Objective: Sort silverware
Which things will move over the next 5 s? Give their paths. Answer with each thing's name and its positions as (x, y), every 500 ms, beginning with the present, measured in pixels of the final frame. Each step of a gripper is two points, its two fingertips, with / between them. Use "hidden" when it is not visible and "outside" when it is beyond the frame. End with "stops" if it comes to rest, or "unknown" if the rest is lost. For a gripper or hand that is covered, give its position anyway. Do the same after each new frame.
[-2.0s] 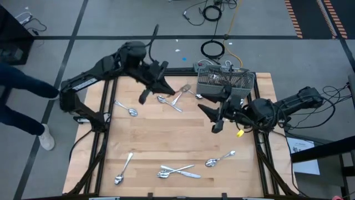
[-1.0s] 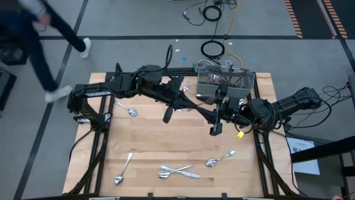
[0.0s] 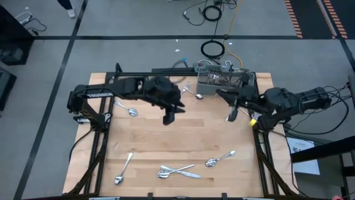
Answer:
silver fork: (227, 89) hidden hidden hidden (213, 78) stops
robot's left gripper: (184, 107)/(185, 112) (174, 116)/(174, 120) (166, 108)/(166, 112) (167, 103)/(167, 107) (166, 92)/(166, 94) (166, 92)/(166, 94) (165, 89)/(166, 91) (179, 92)/(181, 94) (180, 94)/(183, 96) (178, 95)/(180, 98) (174, 101)/(175, 102)
robot's right gripper: (216, 91)/(216, 91) (210, 76)/(210, 76) (211, 66)/(211, 66) (215, 70)/(215, 70) (214, 73)/(214, 73) (215, 73)/(218, 71) (217, 64)/(221, 62) (213, 76)/(215, 73) (212, 84)/(214, 80) stops

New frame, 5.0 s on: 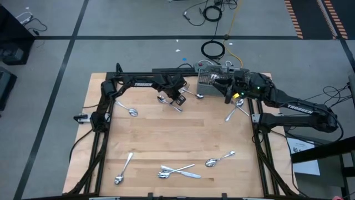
silver fork: (181, 93) (182, 93) (182, 93) (182, 93) (182, 94) (182, 94) (178, 94) (174, 96) (178, 99) stops
silver spoon: (168, 103) (168, 103) (168, 103) (168, 103) (168, 103) (168, 103) (167, 101) (160, 114) (159, 117) stops
slim silver spoon: (194, 93) (194, 93) (194, 93) (194, 93) (194, 93) (194, 93) (191, 96) (194, 103) stops
robot's left gripper: (174, 101)/(175, 102) (176, 101)/(176, 101) (177, 99)/(179, 102) (178, 97)/(181, 100) (175, 100)/(177, 103) (176, 101)/(176, 101) (174, 99)/(174, 99) (169, 97)/(170, 98) (174, 95)/(174, 95) (173, 84)/(173, 84) (175, 97)/(177, 100)

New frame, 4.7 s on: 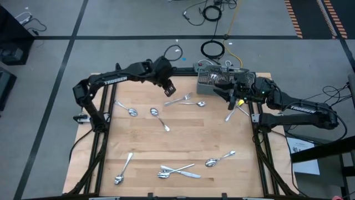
silver fork: (179, 99) (179, 99) hidden hidden hidden (185, 77) (193, 77) (199, 78) (202, 80) (204, 81) (208, 80)
robot's left gripper: (172, 85)/(172, 85) (176, 99)/(179, 103) (174, 98)/(177, 103) (174, 100)/(175, 102) (176, 98)/(176, 98) (177, 90)/(177, 90) (190, 79)/(190, 79) (197, 88)/(197, 88) (199, 91)/(199, 91) stops
robot's right gripper: (213, 89)/(215, 85) (214, 88)/(215, 84) (214, 88)/(215, 84) (214, 88)/(215, 84) (214, 88)/(215, 84) (214, 88)/(215, 84) (210, 91)/(210, 86) (205, 91)/(204, 82) (203, 89)/(202, 78) (197, 88)/(197, 80) (198, 87)/(198, 87)

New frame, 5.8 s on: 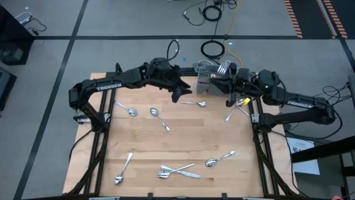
silver fork: (218, 75) (222, 69) (219, 67) (219, 68) (218, 70) (216, 77) stops
robot's left gripper: (190, 87)/(191, 92) (174, 95)/(176, 100) (178, 99)/(181, 103) (177, 94)/(180, 98) (176, 101)/(178, 106) (173, 99)/(175, 103) (173, 98)/(175, 102) (172, 94)/(174, 98) stops
robot's right gripper: (210, 80)/(210, 80) (218, 74)/(218, 74) (218, 69)/(218, 69) (219, 65)/(219, 65) (217, 69)/(217, 69) (215, 73)/(218, 71) (218, 64)/(224, 59) (211, 99)/(211, 93) (224, 110)/(229, 107) (229, 110)/(234, 106) (232, 111)/(237, 107)

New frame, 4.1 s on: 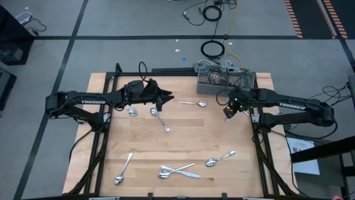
slim silver fork: (237, 106) (237, 106) (237, 106) (237, 106) (237, 106) (236, 107) hidden hidden hidden (211, 62) (214, 67)
robot's right gripper: (227, 110)/(232, 106) (230, 110)/(235, 106) (233, 112)/(238, 108) (233, 106)/(239, 104) (234, 108)/(238, 106) (235, 107)/(235, 107) (232, 106)/(232, 106) (217, 105)/(217, 105) (217, 65)/(217, 65) (212, 64)/(212, 64) (215, 67)/(215, 67)

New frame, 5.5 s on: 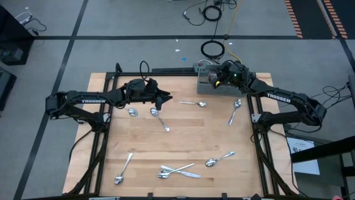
robot's left gripper: (170, 94)/(172, 97) (170, 94)/(172, 97) (170, 94)/(172, 97) (172, 99)/(172, 104) (171, 113)/(169, 119) (170, 123)/(167, 129) (172, 119)/(170, 124) (172, 116)/(171, 122) (172, 117)/(171, 122) (169, 128)/(167, 134) (164, 144)/(163, 150)
robot's right gripper: (214, 69)/(216, 68) (216, 67)/(220, 65) (211, 76)/(213, 74) (204, 95)/(205, 93) (197, 116)/(198, 113) (193, 140)/(194, 136) (215, 170)/(215, 164) (218, 169)/(217, 164) (216, 171)/(215, 166) (203, 176)/(201, 171) (196, 175)/(195, 170)

